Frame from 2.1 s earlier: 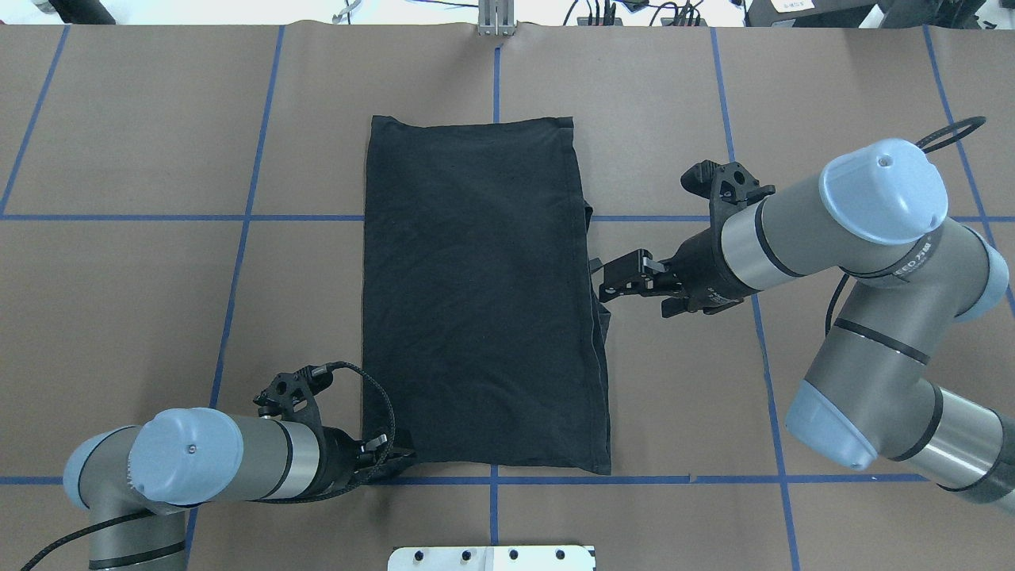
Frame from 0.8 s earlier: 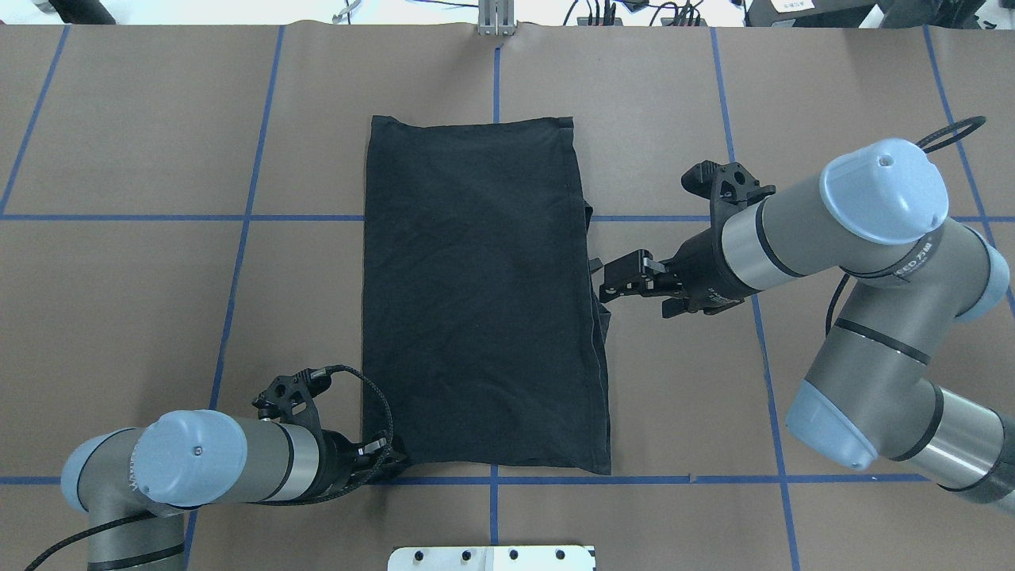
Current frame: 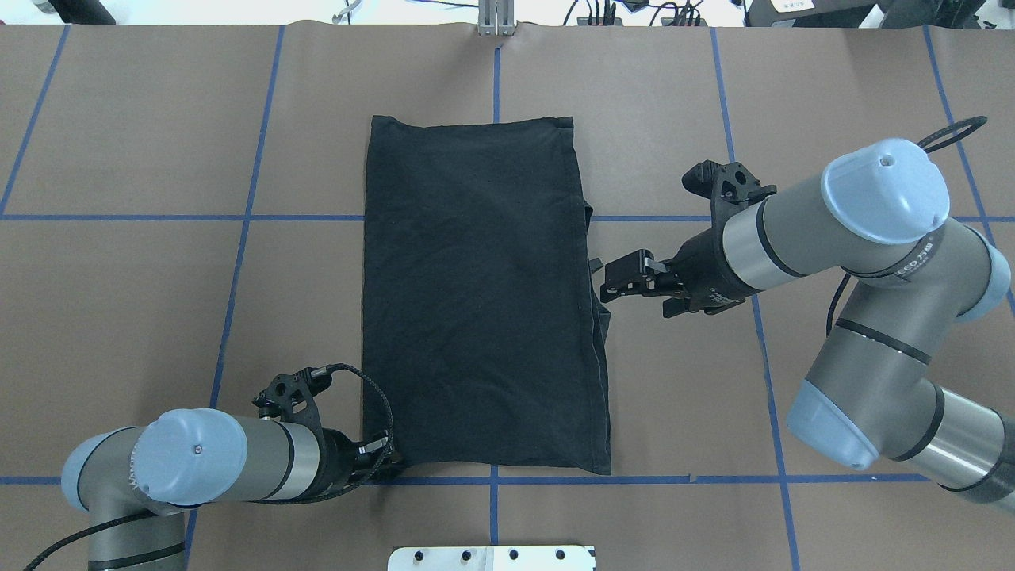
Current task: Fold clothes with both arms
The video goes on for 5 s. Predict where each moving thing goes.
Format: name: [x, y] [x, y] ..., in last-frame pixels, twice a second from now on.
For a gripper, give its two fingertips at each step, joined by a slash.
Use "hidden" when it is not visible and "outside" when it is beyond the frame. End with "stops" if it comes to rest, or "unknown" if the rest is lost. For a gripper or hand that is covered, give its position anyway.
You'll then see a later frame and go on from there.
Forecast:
robot's left gripper: [376, 472]/[402, 460] [373, 471]/[399, 459] [374, 471]/[397, 460] [388, 463]/[389, 463] [396, 460]/[397, 460] stops
robot's right gripper: [604, 296]/[661, 310] [604, 296]/[662, 310] [605, 296]/[662, 310] [605, 296]/[663, 310] [597, 313]/[654, 333] [570, 376]/[629, 396] [554, 426]/[615, 441] [552, 441]/[612, 454] [552, 444]/[612, 457] [542, 443]/[602, 456] [544, 439]/[603, 452]

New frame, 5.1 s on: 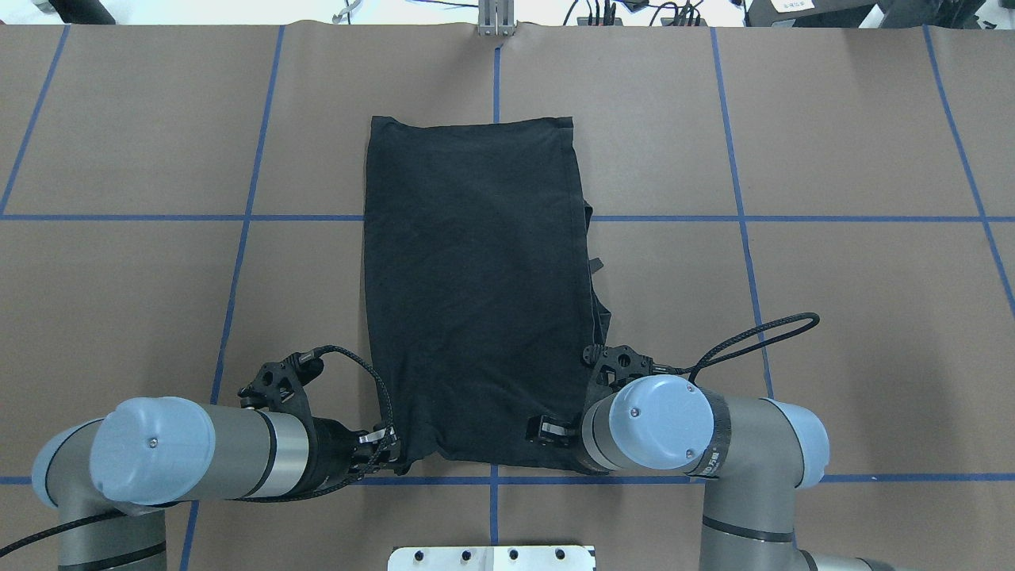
black folded shirt: [482, 297] [482, 297] [482, 297] [482, 297] [482, 297] [483, 300] [486, 312] [492, 331] [496, 366] [496, 378] [496, 360]
robot's left gripper: [401, 458]/[402, 458] [401, 458]/[402, 458] [401, 458]/[402, 458] [401, 458]/[402, 458] [401, 458]/[402, 458] [401, 458]/[402, 458] [400, 458]/[400, 458] [400, 476]/[401, 475] [406, 545]/[407, 544] outside [401, 547]/[402, 546]
robot's right gripper: [545, 438]/[604, 452] [547, 438]/[607, 452] [548, 440]/[608, 453] [551, 441]/[604, 453] [562, 445]/[585, 450] [568, 444]/[571, 444] [568, 448]/[570, 449] [598, 483]/[601, 484] [612, 523]/[615, 524] [615, 547]/[618, 548] [624, 476]/[627, 477]

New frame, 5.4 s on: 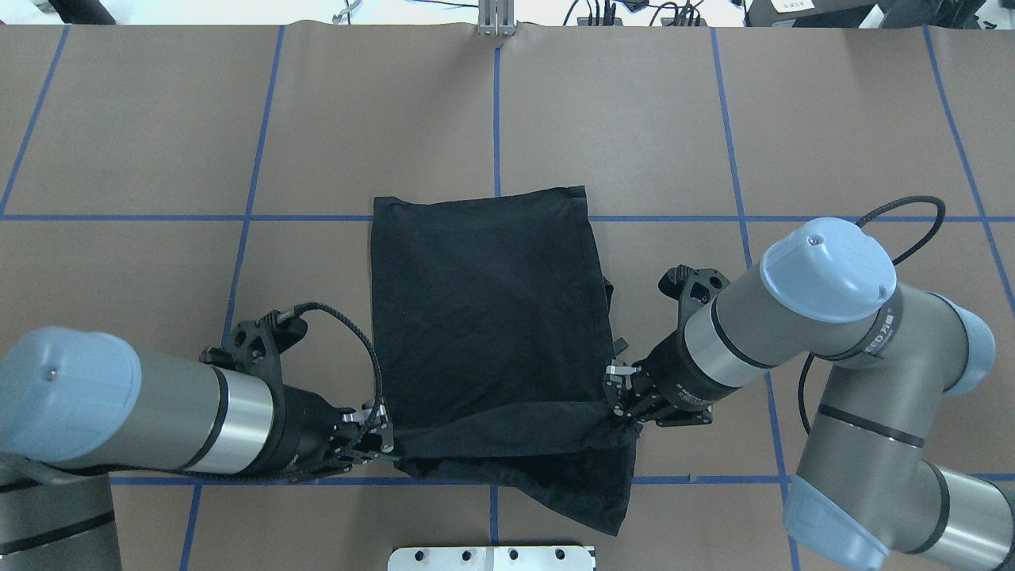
black folded shirt: [496, 347] [496, 328] [495, 302] [494, 291] [491, 286] [487, 283] stops
robot's left gripper: [399, 460]/[400, 460] [395, 356]/[395, 356] [377, 267]/[378, 267] [364, 227]/[365, 226] [371, 218]/[372, 217] [366, 205]/[367, 205] [371, 196]/[371, 196] [380, 192]/[381, 192] [363, 194]/[392, 175] [329, 175]/[375, 143] [301, 172]/[349, 142]
robot's right gripper: [616, 423]/[619, 424] [602, 331]/[605, 332] [601, 270]/[604, 271] [591, 231]/[593, 232] [570, 213]/[573, 215] [558, 207]/[560, 208] [557, 207]/[560, 208] [561, 201]/[565, 203] [548, 169]/[586, 189] [534, 161]/[586, 190] [527, 184]/[580, 210]

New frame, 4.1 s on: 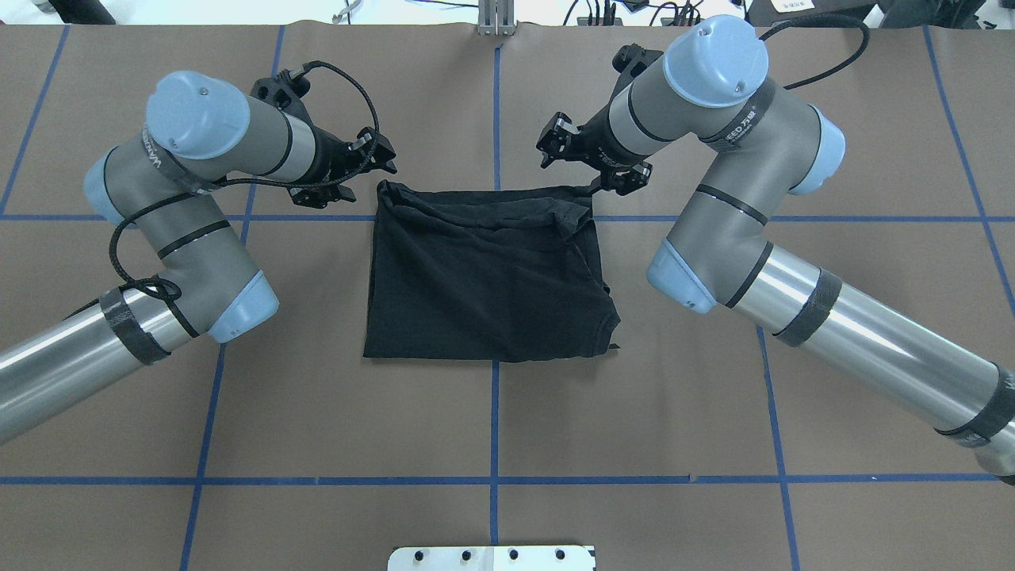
robot's left gripper: [354, 191]/[391, 166] [322, 171]/[368, 140] [297, 173]/[346, 143] [294, 173]/[344, 143] [293, 173]/[343, 143] [293, 174]/[343, 144] [292, 174]/[342, 145] [292, 175]/[341, 145] [292, 175]/[341, 145] [291, 174]/[341, 144] [279, 155]/[331, 128]
robot's right gripper: [544, 160]/[591, 186] [528, 169]/[581, 197] [528, 192]/[581, 217] [531, 209]/[585, 226] [544, 232]/[598, 238] [553, 253]/[603, 251] [556, 259]/[586, 257] [570, 249]/[570, 249] [576, 219]/[576, 219] [582, 204]/[582, 204] [609, 165]/[635, 167]

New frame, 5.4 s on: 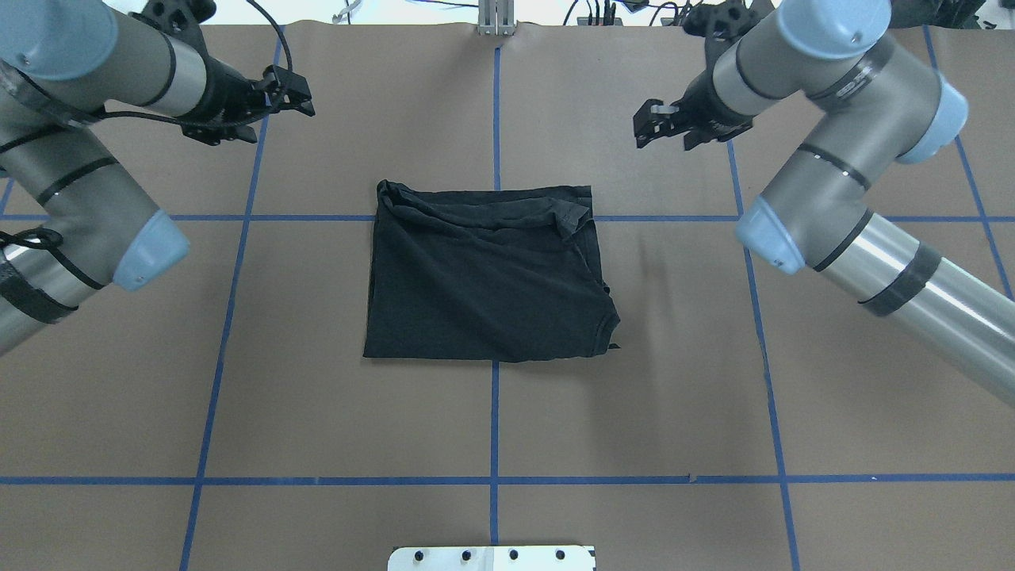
robot's left gripper: [214, 106]/[270, 87] [51, 41]/[117, 49] outside outside outside outside outside outside outside outside outside
robot's right gripper: [693, 118]/[750, 116] [880, 97]/[942, 90] outside outside outside outside outside outside outside stops

